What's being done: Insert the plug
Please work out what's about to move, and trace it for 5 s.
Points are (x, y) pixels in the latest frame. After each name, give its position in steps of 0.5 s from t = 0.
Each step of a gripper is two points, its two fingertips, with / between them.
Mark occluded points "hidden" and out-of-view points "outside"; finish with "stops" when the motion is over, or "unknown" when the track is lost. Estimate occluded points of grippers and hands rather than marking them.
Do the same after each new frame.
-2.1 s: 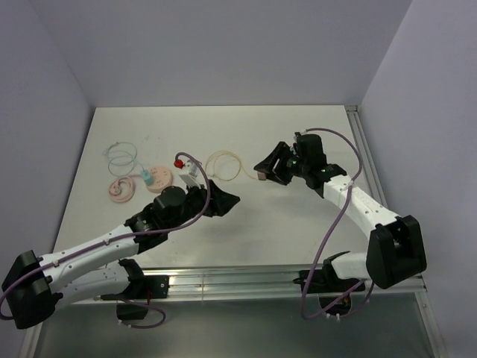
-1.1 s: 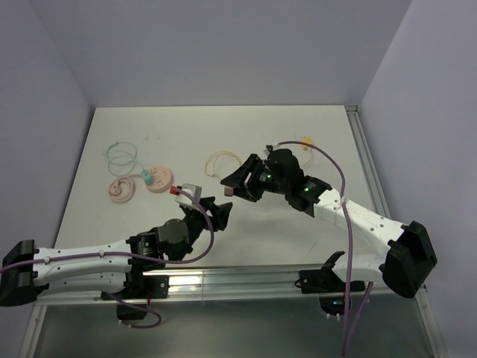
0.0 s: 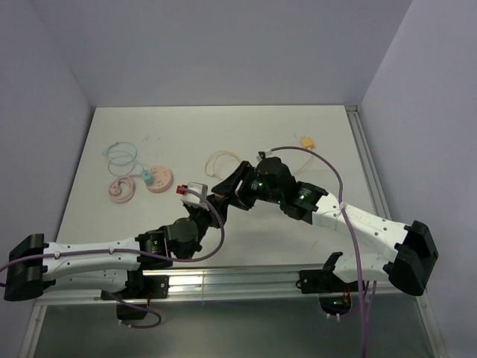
small pink plug adapter: (219, 196) (214, 194) (207, 193) (214, 205) (230, 210) (234, 215) (234, 219) (229, 218) (224, 216) (222, 210) (229, 214)
robot's left gripper: (217, 194)/(228, 196) (213, 197)/(223, 200) (205, 194)/(209, 195) (213, 209)/(217, 212) (227, 209)/(232, 214) (231, 213)/(235, 218) (230, 215)/(234, 221) (224, 214)/(228, 220) (221, 212)/(225, 217) (216, 206)/(220, 211) (230, 215)/(232, 219)
robot's right gripper: (213, 190)/(221, 199) (209, 194)/(218, 201) (209, 194)/(226, 199) (229, 198)/(250, 195) (228, 203)/(245, 199) (228, 211)/(244, 207) (223, 215)/(238, 211) (220, 215)/(231, 212) (216, 211)/(229, 208) (246, 204)/(255, 198) (239, 222)/(242, 210)

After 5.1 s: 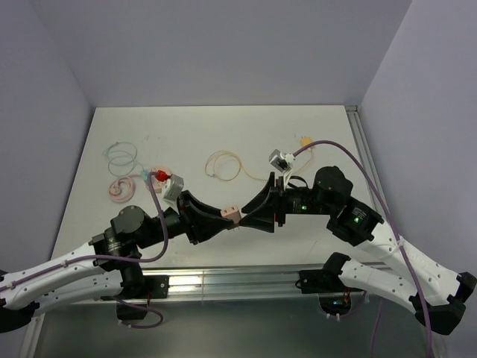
small pink plug adapter: (231, 216) (230, 215) (229, 218) (231, 227) (233, 234) (234, 237) (233, 235) (228, 230) (207, 205) (180, 179) (165, 168)
robot's left gripper: (231, 215)/(232, 220) (231, 214)/(232, 219) (227, 209)/(232, 222) (217, 210)/(225, 228) (228, 222)/(237, 237) (229, 226)/(235, 239) (231, 230)/(235, 241) (230, 232)/(232, 238) (202, 197)/(208, 199) (167, 172)/(174, 170) (161, 163)/(167, 161)
robot's right gripper: (239, 221)/(241, 210) (236, 220)/(236, 215) (234, 223)/(234, 217) (237, 232)/(238, 226) (238, 239)/(238, 232) (239, 241)/(239, 235) (237, 240)/(237, 234) (235, 239)/(235, 232) (244, 210)/(256, 199) (248, 209)/(261, 204) (249, 213)/(262, 209)

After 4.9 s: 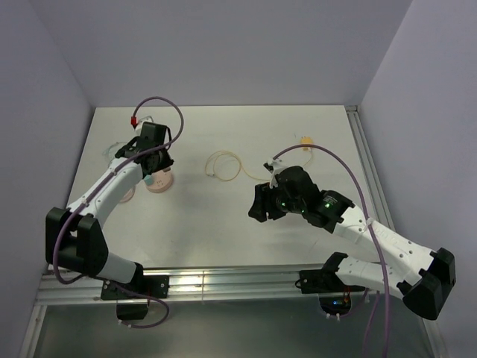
robot's left gripper: (161, 165)/(167, 162) (160, 166)/(165, 164) (161, 168)/(167, 165) (161, 168)/(166, 165) (159, 170)/(165, 167) (159, 170)/(165, 168) (161, 170)/(166, 167) (164, 165)/(169, 163) (158, 174)/(174, 168) (172, 170)/(191, 164) (208, 191)/(226, 191)
robot's right gripper: (249, 213)/(262, 209) (249, 215)/(262, 210) (249, 215)/(262, 211) (249, 216)/(262, 211) (249, 216)/(262, 211) (249, 216)/(262, 211) (248, 216)/(261, 211) (248, 217)/(261, 212) (248, 217)/(261, 212) (249, 212)/(263, 209) (269, 161)/(288, 167)

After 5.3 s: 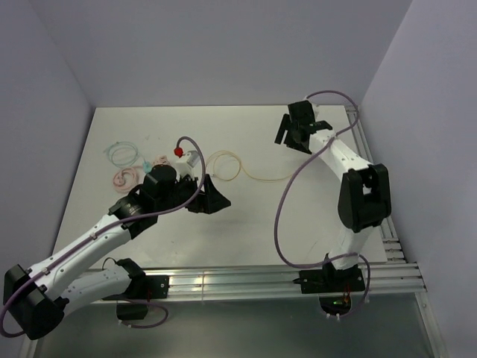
yellow charger with cable: hidden (307, 142) (307, 142) (305, 144) (301, 150) (296, 156) (294, 160) (294, 161) (294, 162) (292, 163) (287, 163)
robot's left gripper: (214, 199)/(229, 202) (216, 203)/(231, 208) (220, 205)/(234, 210) (222, 206)/(236, 210) (221, 205)/(235, 209) (220, 205)/(233, 210) (220, 206)/(233, 210) (219, 208)/(232, 212) (218, 209)/(231, 213) stops
robot's right gripper: (281, 143)/(301, 149) (290, 135)/(310, 137) (294, 140)/(314, 139) (298, 143)/(310, 142) (295, 145)/(306, 146) (287, 154)/(300, 157) (288, 159)/(302, 162) (282, 159)/(299, 162) (284, 164)/(301, 166) (285, 167)/(301, 168) (286, 166)/(297, 167)

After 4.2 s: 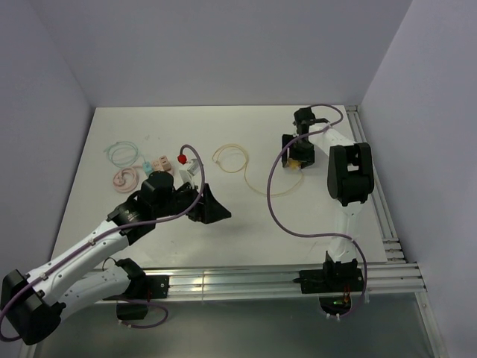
yellow charger with cable: (294, 163) (290, 163) (285, 163) (254, 157) (226, 175) (214, 190) (210, 199) (207, 202) (204, 204) (201, 202) (196, 200)
robot's left gripper: (217, 209)/(230, 214) (216, 211)/(229, 215) (215, 209)/(228, 212) (206, 190)/(219, 191) (198, 184)/(209, 183) (198, 196)/(208, 195) (197, 197)/(206, 197) (201, 200)/(207, 200) (204, 202)/(207, 202) (198, 198)/(200, 200) (192, 195)/(194, 198)
robot's right gripper: (283, 166)/(301, 168) (287, 167)/(300, 168) (281, 167)/(292, 167) (251, 169)/(261, 165) (223, 191)/(230, 182) (210, 204)/(217, 194) (210, 211)/(216, 200) (205, 218)/(210, 207) (204, 215)/(214, 201) (214, 203)/(234, 185) (221, 198)/(241, 183)

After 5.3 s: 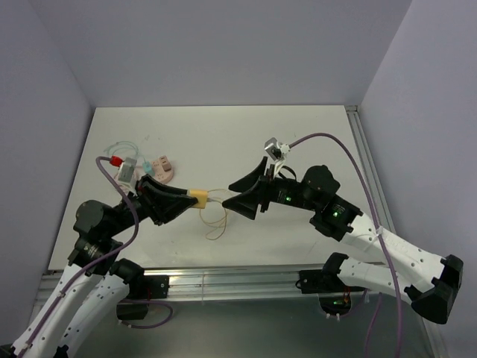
yellow charger with cable: (198, 198) (199, 197) (198, 198) (196, 198) (193, 197) (193, 197) (209, 216) (219, 234) (217, 238) (213, 232) (202, 207)
robot's left gripper: (195, 193)/(196, 197) (197, 192)/(197, 196) (196, 193)/(195, 198) (195, 193)/(195, 198) (193, 193)/(192, 199) (185, 186)/(190, 200) (184, 186)/(191, 197) (204, 209)/(206, 224) (214, 226)/(215, 241) (214, 230)/(215, 234) (203, 195)/(205, 198)
robot's right gripper: (222, 202)/(228, 187) (213, 209)/(212, 194) (207, 209)/(205, 198) (198, 211)/(197, 203) (195, 206)/(194, 200) (192, 204)/(193, 197) (215, 224)/(216, 217) (226, 242)/(226, 235) (223, 245)/(223, 238) (218, 239)/(220, 228) (227, 195)/(237, 179)

